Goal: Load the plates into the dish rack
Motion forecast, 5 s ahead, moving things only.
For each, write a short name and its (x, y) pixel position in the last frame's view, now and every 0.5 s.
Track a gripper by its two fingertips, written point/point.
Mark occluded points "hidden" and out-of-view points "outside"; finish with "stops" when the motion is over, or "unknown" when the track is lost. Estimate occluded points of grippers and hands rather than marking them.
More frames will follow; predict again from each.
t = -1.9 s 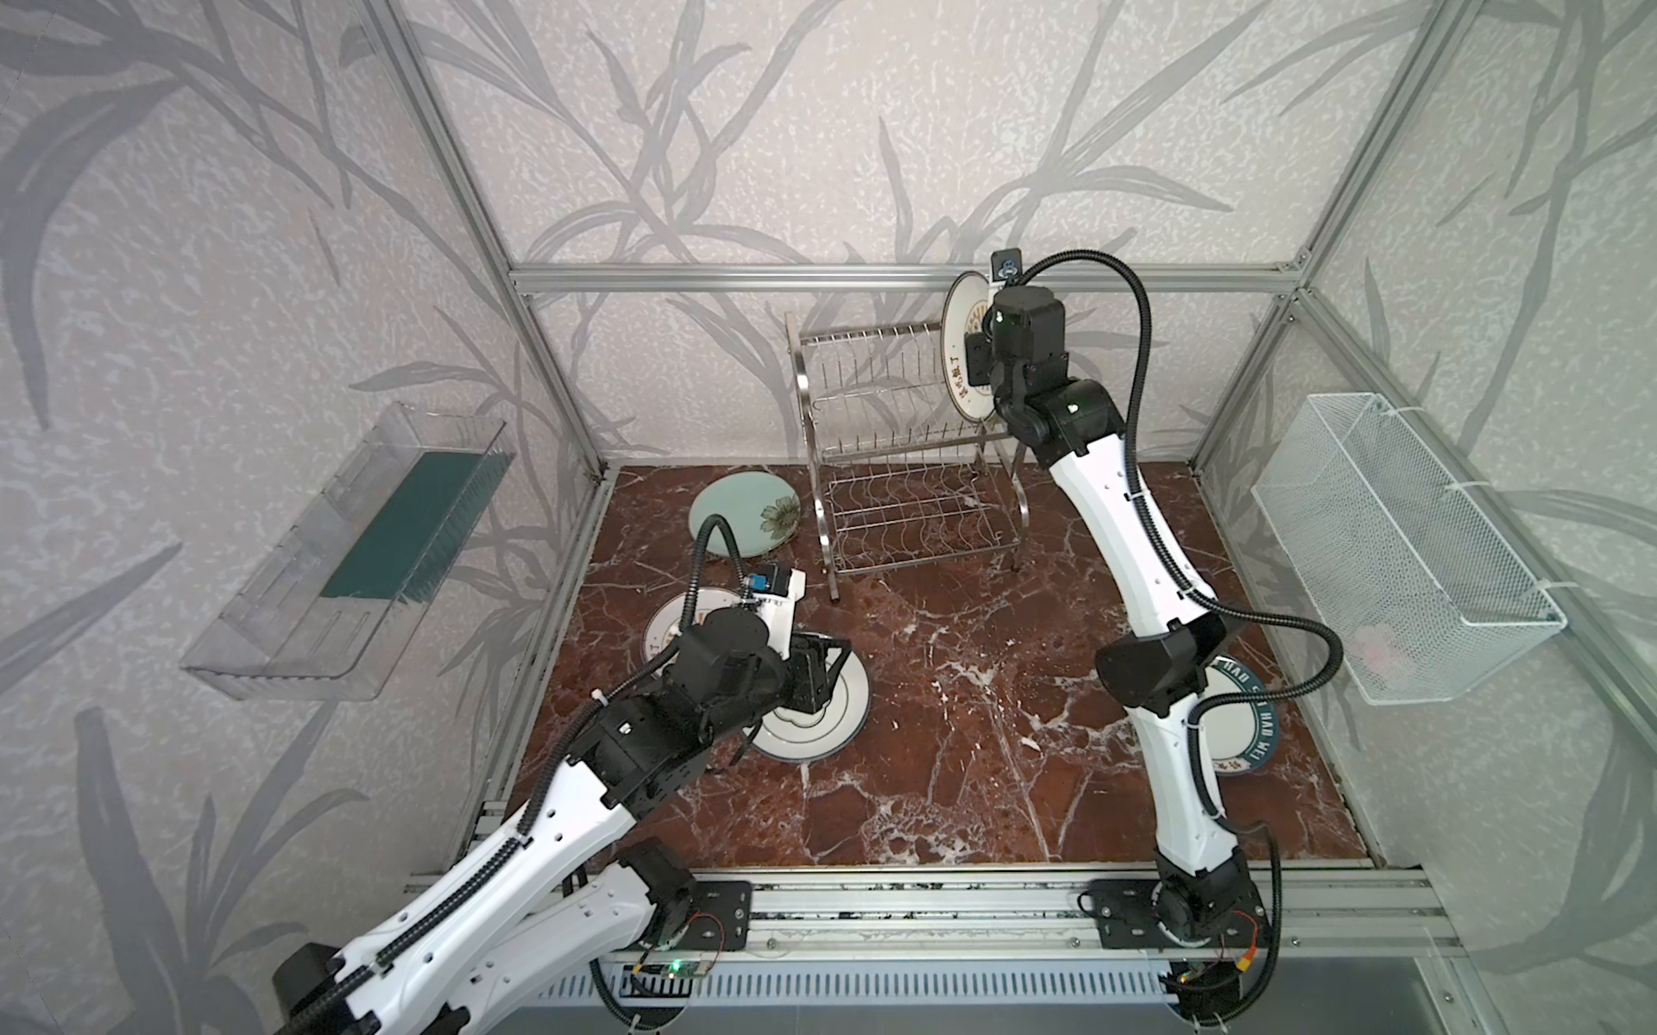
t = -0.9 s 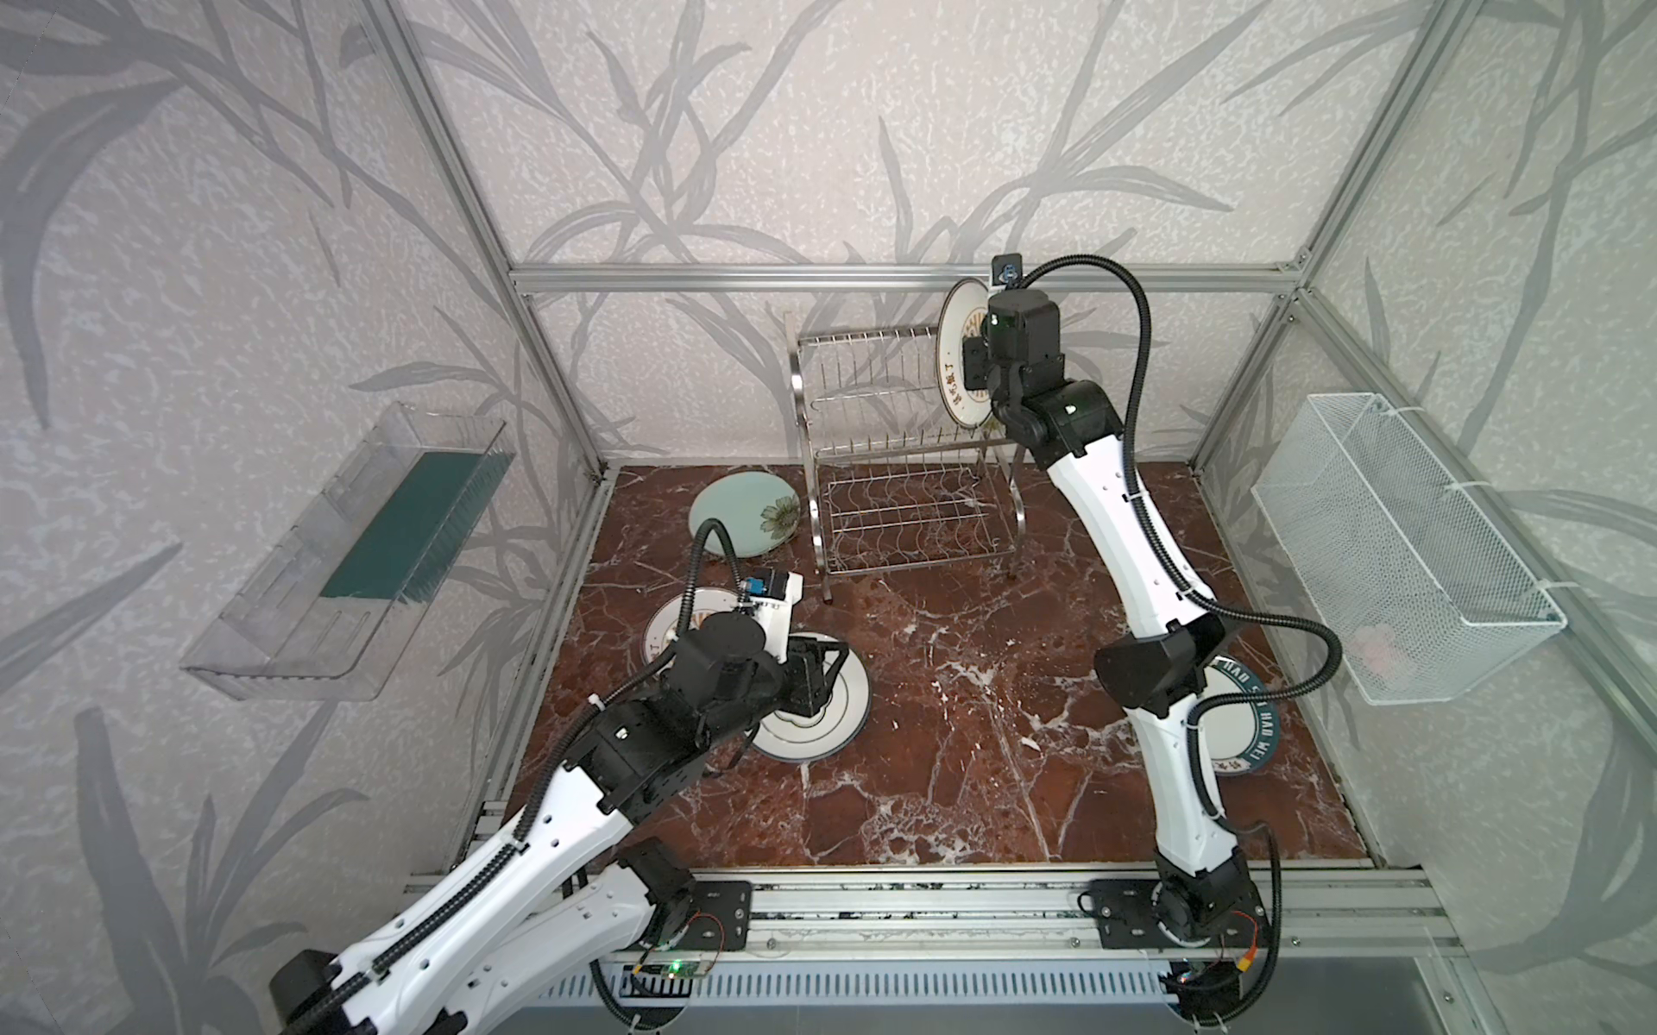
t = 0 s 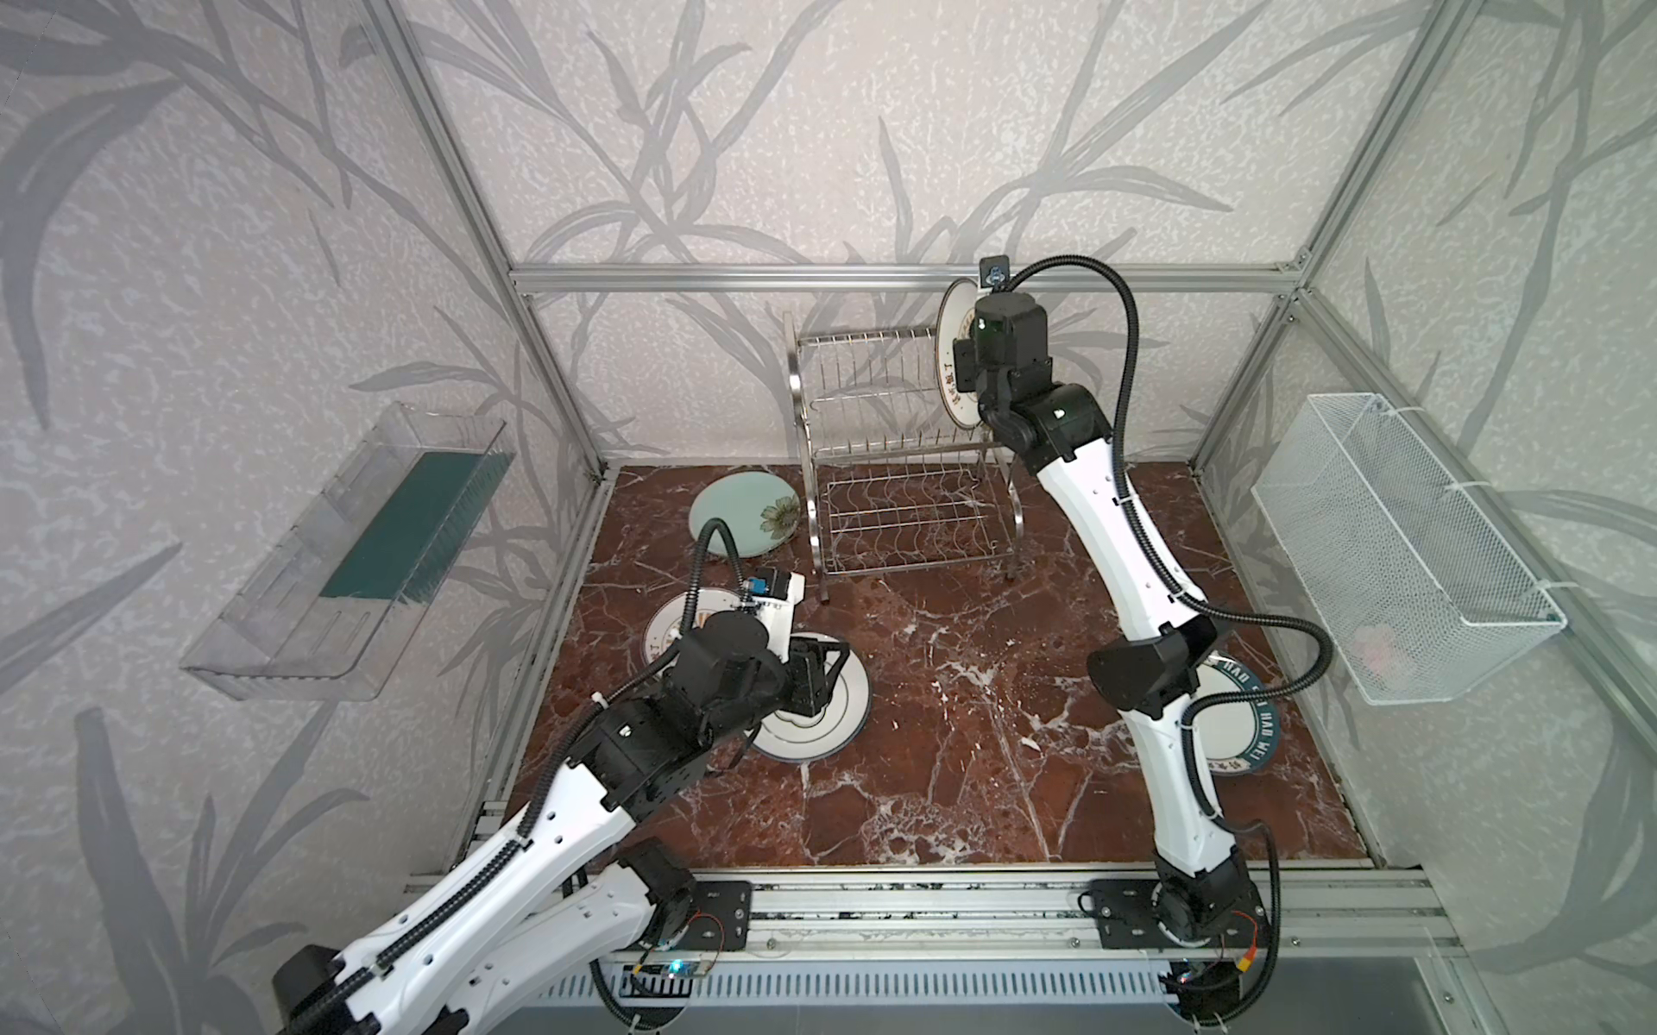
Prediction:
robot's left gripper: (822, 645)/(848, 649) (822, 645)/(848, 649) (821, 645)/(848, 649) (819, 644)/(845, 649) (810, 639)/(837, 644) (808, 618)/(836, 622) (800, 597)/(829, 599) (772, 626)/(799, 623) (751, 676)/(774, 666) (747, 705)/(768, 694) (734, 724)/(753, 712)
robot's right gripper: (987, 330)/(994, 329) (978, 330)/(985, 329) (975, 336)/(982, 335) (967, 344)/(982, 342) (950, 341)/(1000, 336) (962, 319)/(1023, 312) (997, 365)/(1060, 354) (1055, 511)/(1105, 504) (996, 641)/(1033, 637) (959, 663)/(991, 665) (935, 669)/(964, 672)

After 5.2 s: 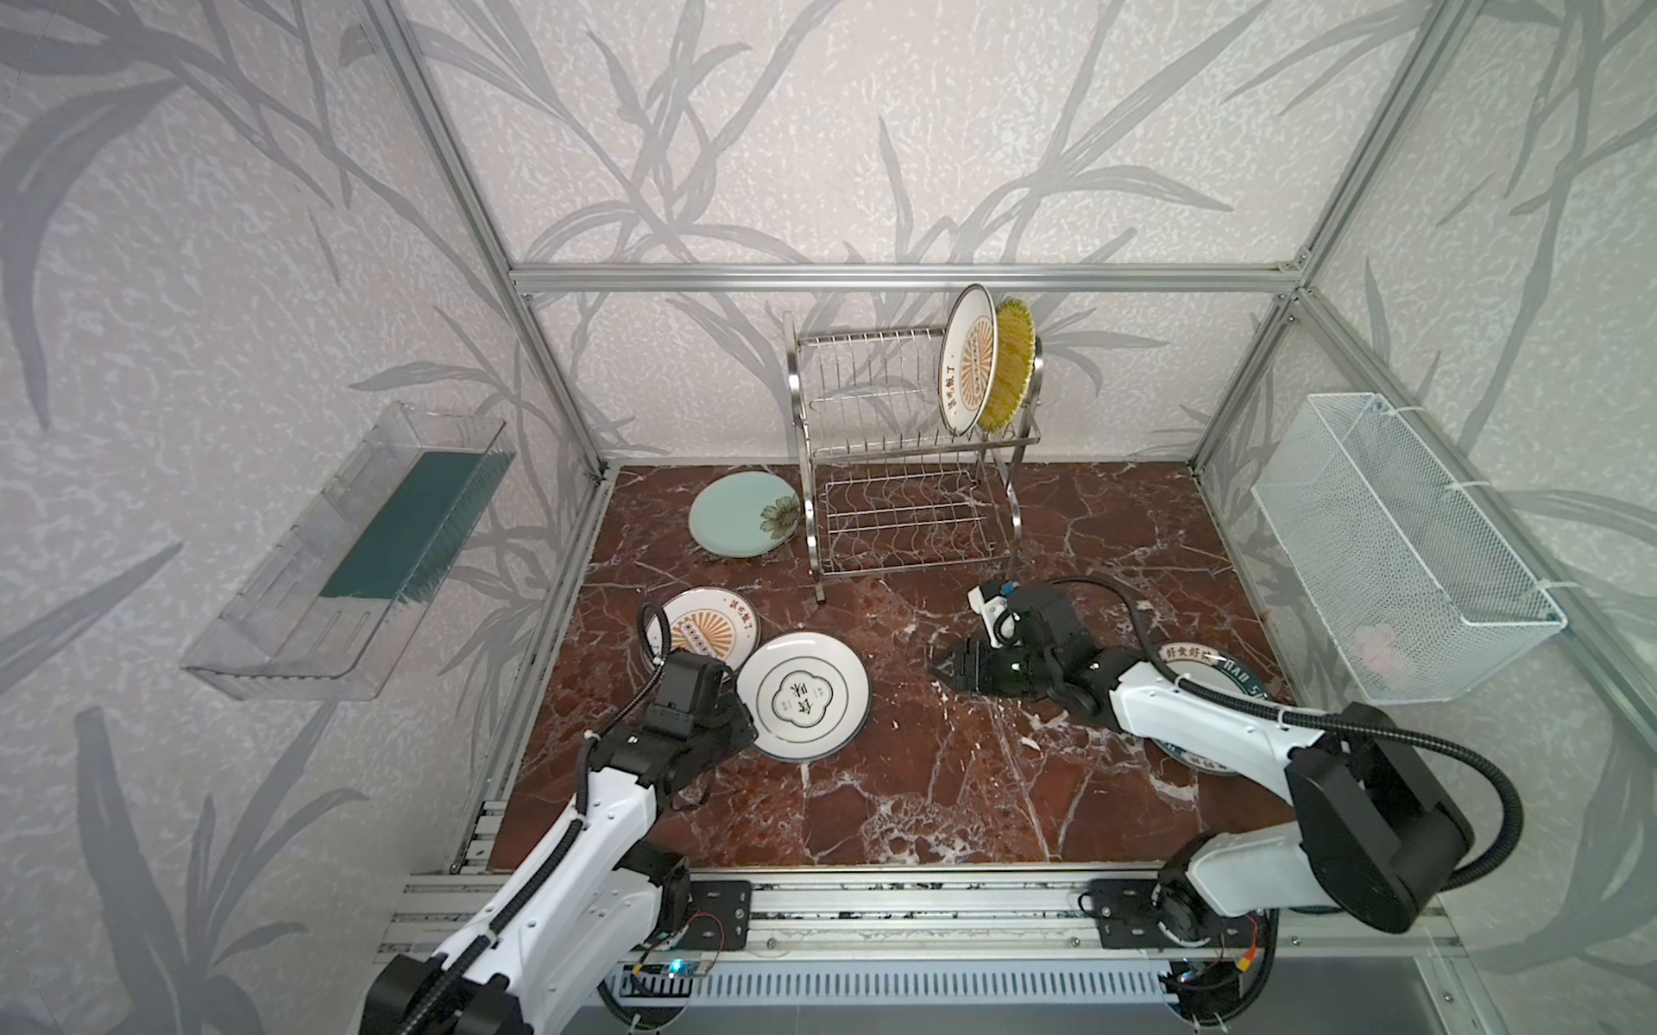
white plate with black characters: (803, 696) (803, 696) (807, 695) (816, 690) (827, 688) (836, 688) (845, 686) (851, 686) (860, 682) stops
robot's left gripper: (732, 729)/(748, 719) (736, 731)/(748, 723) (746, 724)/(754, 719) (757, 719)/(761, 716) (769, 708)/(769, 708) (779, 701)/(779, 701) (790, 691)/(790, 691) (792, 698)/(792, 698) (803, 696)/(803, 696) stops

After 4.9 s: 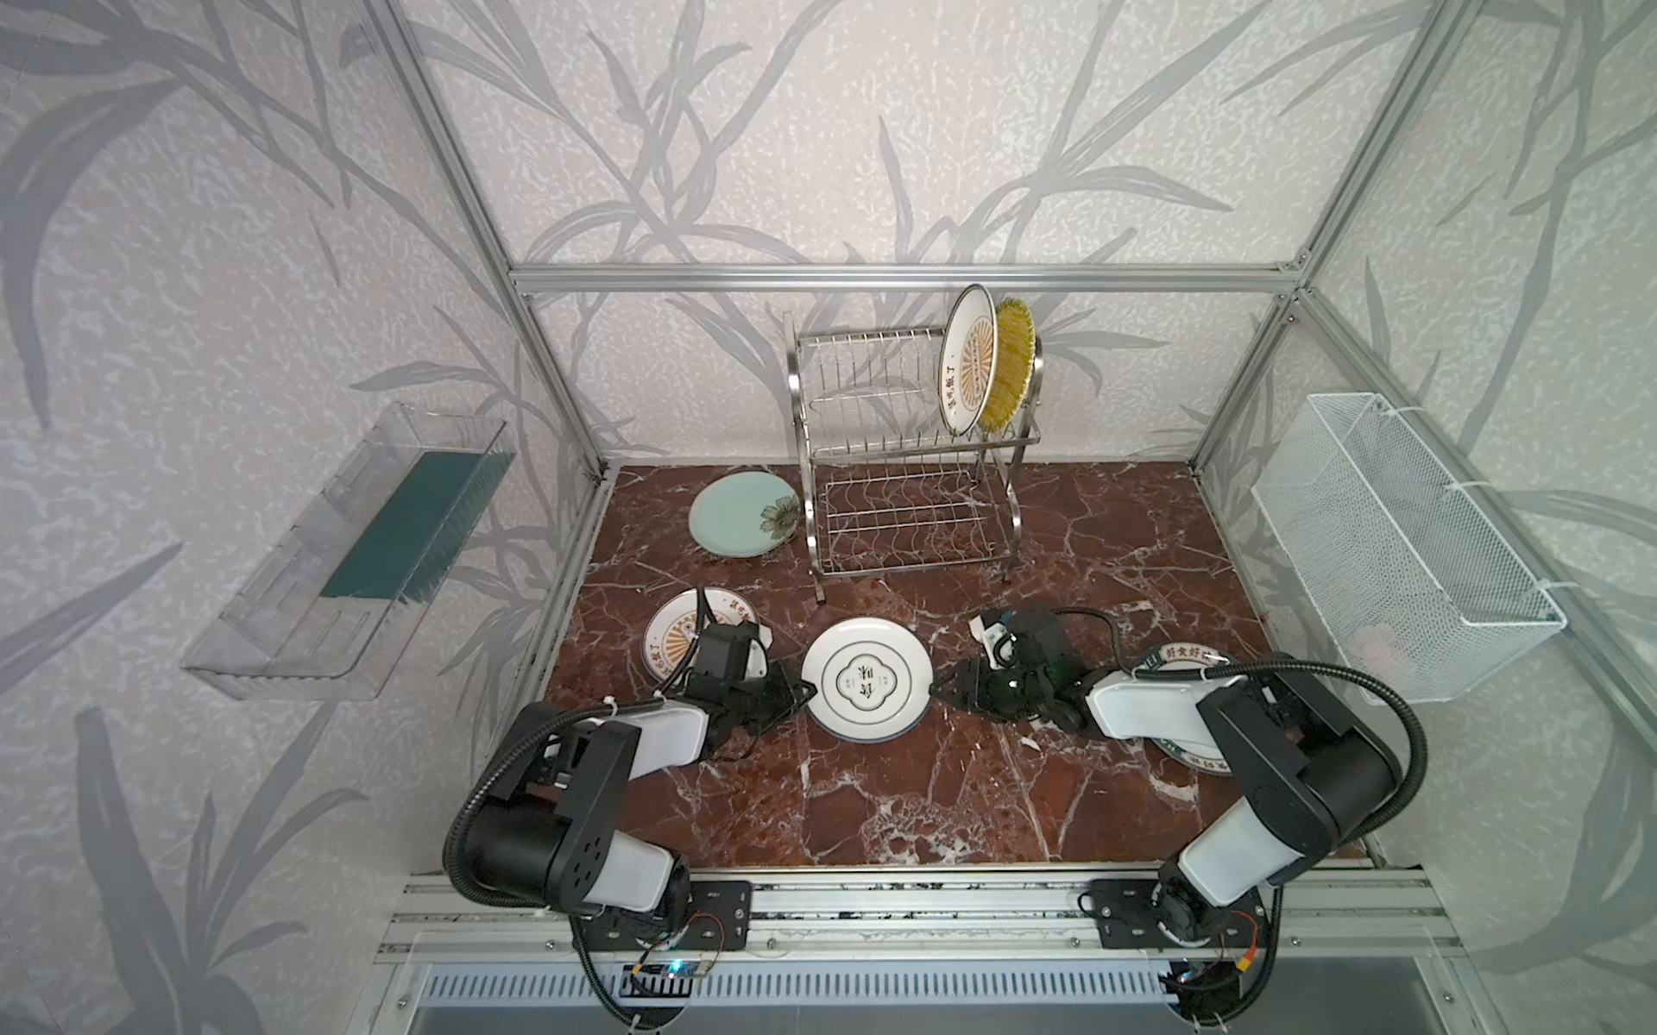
white plate with black characters: (867, 678) (873, 675) (878, 668) (904, 675) (914, 678) (914, 674) (930, 671) (955, 668) (976, 673) (983, 674) (991, 665)
robot's left gripper: (813, 692)/(813, 692) (820, 685)/(820, 685) (824, 673)/(824, 673) (848, 676)/(848, 676) (858, 677)/(858, 677) (857, 675)/(857, 675) (837, 654)/(850, 648) (808, 584)/(827, 578) (801, 555)/(820, 551) (815, 543)/(825, 541) (837, 547)/(842, 546)
robot's right gripper: (930, 690)/(952, 699) (944, 681)/(965, 691) (962, 666)/(981, 676) (954, 670)/(973, 680) (956, 673)/(964, 678) (957, 669)/(960, 671) (979, 664)/(982, 665) (1001, 660)/(1004, 662) (1025, 667)/(1028, 669) (1032, 674)/(1035, 676) (1038, 661)/(1041, 662)

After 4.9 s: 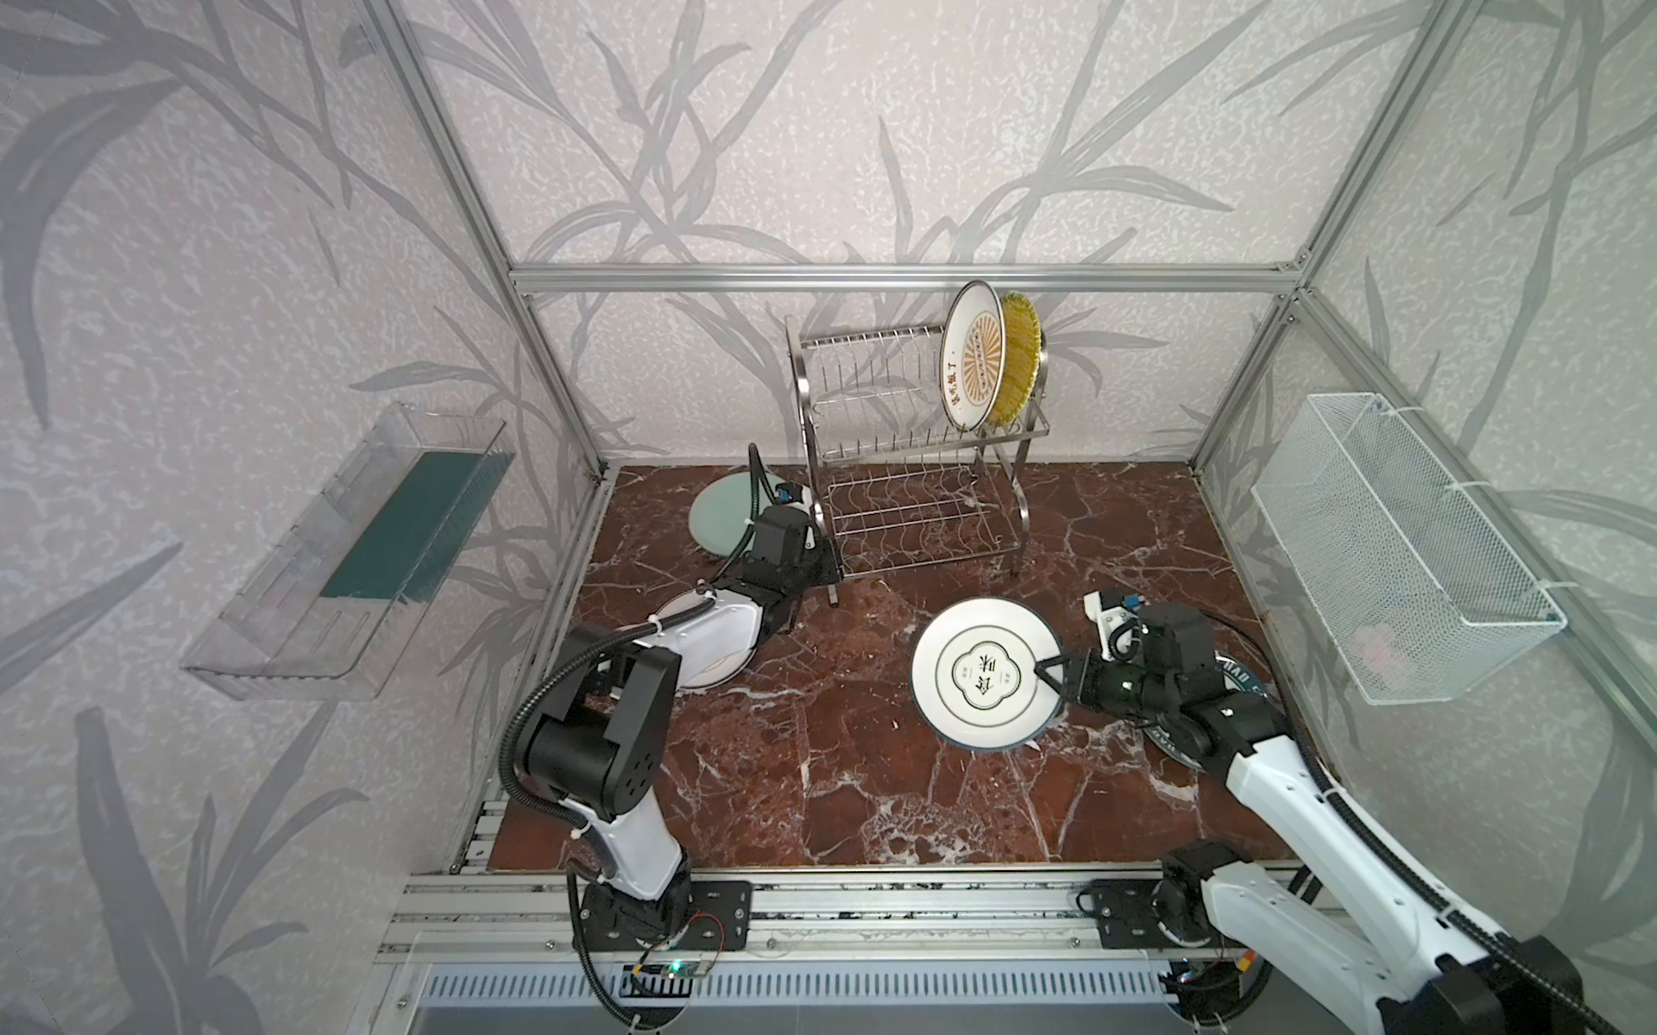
white plate with black characters: (989, 675) (1000, 626) (1019, 508) (1002, 432) (979, 389) (957, 352) (950, 346) (947, 347) stops
robot's left gripper: (830, 545)/(837, 544) (850, 556)/(860, 555) (834, 565)/(860, 562) (812, 567)/(842, 563) (784, 574)/(817, 571) (768, 585)/(803, 582) (761, 593)/(795, 589) (756, 596)/(791, 593) stops
robot's right gripper: (1037, 668)/(1040, 669) (1048, 628)/(1052, 629) (1078, 498)/(1082, 498) (1064, 419)/(1070, 418) (1035, 378)/(1041, 377) (1006, 345)/(1013, 344) (982, 322)/(989, 321) (966, 336)/(972, 335) (972, 339)/(978, 338) stops

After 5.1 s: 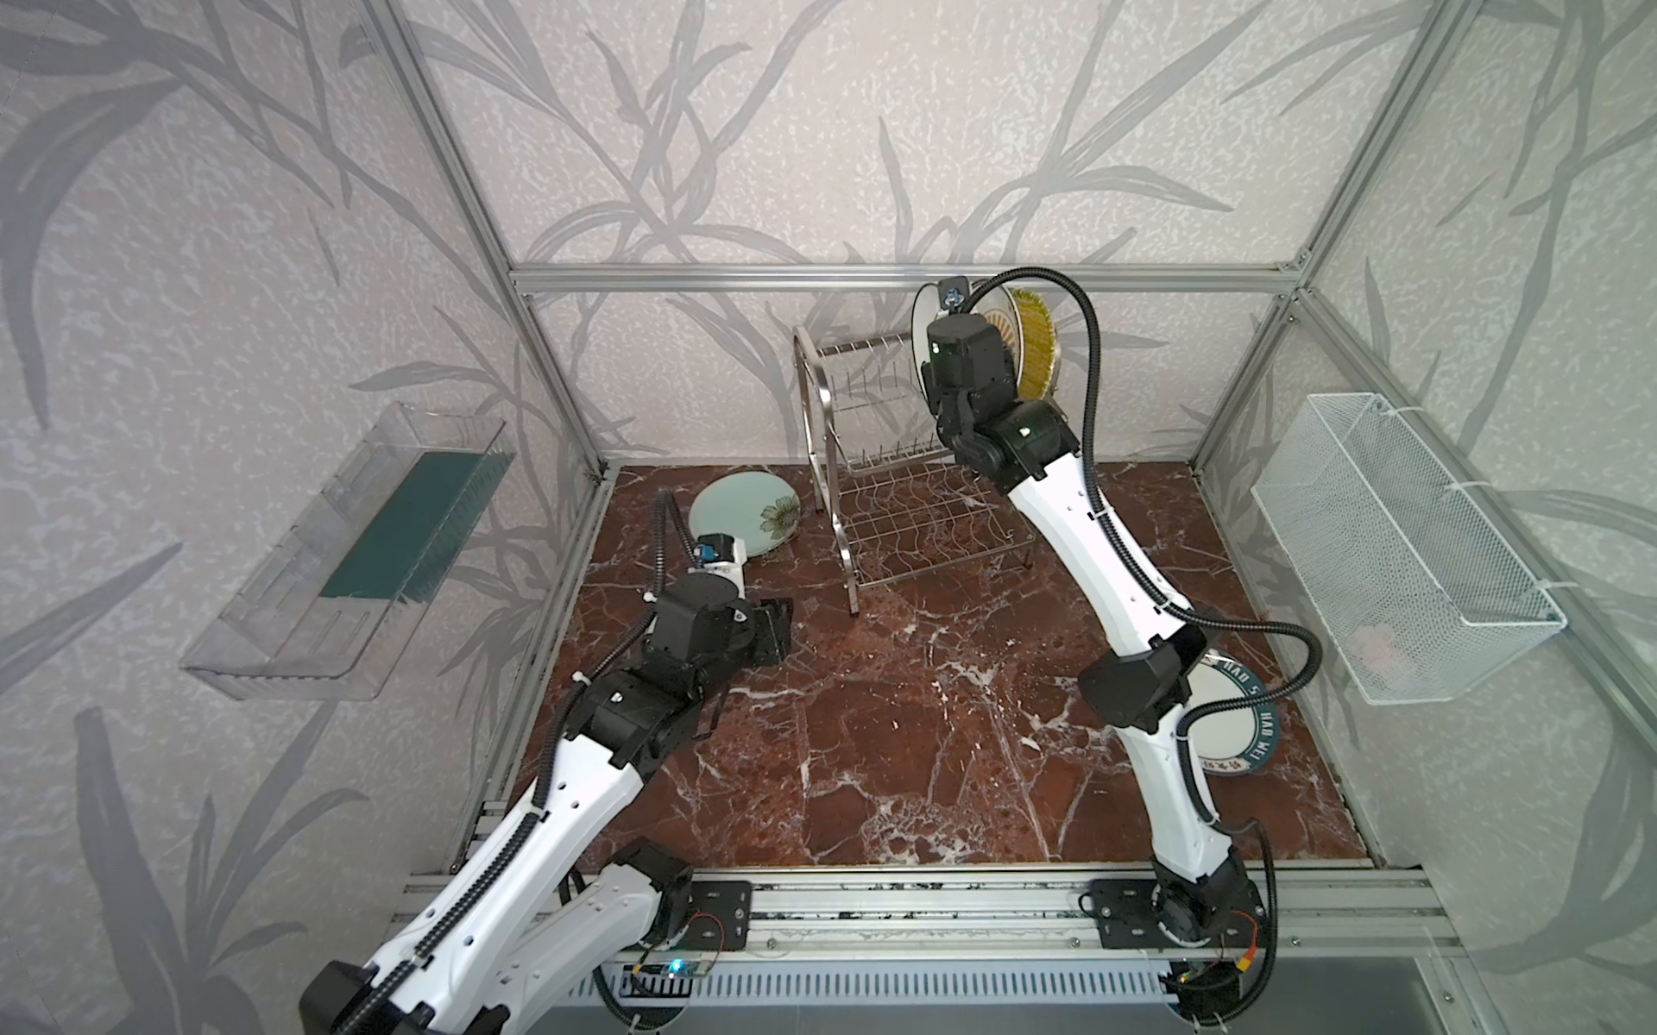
robot's left gripper: (755, 606)/(790, 603) (755, 606)/(790, 603) (755, 606)/(790, 603) (756, 606)/(790, 603) (756, 607)/(791, 604) (750, 608)/(789, 604) (758, 608)/(798, 604) (776, 614)/(814, 609) (779, 629)/(815, 621) (742, 661)/(771, 652) (744, 657)/(765, 654)
robot's right gripper: (972, 349)/(978, 348) (967, 348)/(973, 347) (970, 349)/(977, 348) (960, 365)/(981, 361) (953, 361)/(998, 350) (1004, 320)/(1077, 308) (1038, 424)/(1116, 407) (1026, 545)/(1092, 535) (1012, 622)/(1070, 623) (1002, 638)/(1055, 645) (999, 637)/(1053, 643)

